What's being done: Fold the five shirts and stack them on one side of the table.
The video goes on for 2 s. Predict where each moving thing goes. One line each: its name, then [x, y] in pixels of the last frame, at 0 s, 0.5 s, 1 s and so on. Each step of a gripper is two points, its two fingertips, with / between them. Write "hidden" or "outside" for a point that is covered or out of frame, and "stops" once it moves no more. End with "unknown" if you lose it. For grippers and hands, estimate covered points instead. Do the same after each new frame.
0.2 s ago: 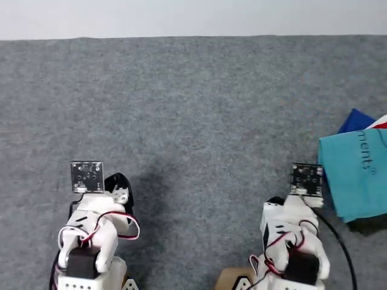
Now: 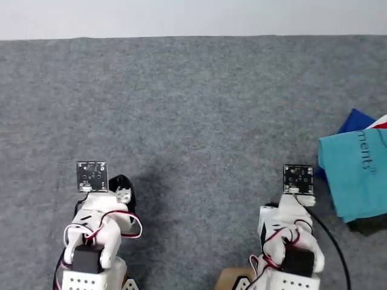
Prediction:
left gripper: [121, 177]/[112, 181] [114, 182]/[106, 185] [108, 189]/[101, 191] [109, 199]/[103, 200] [109, 199]/[103, 200]

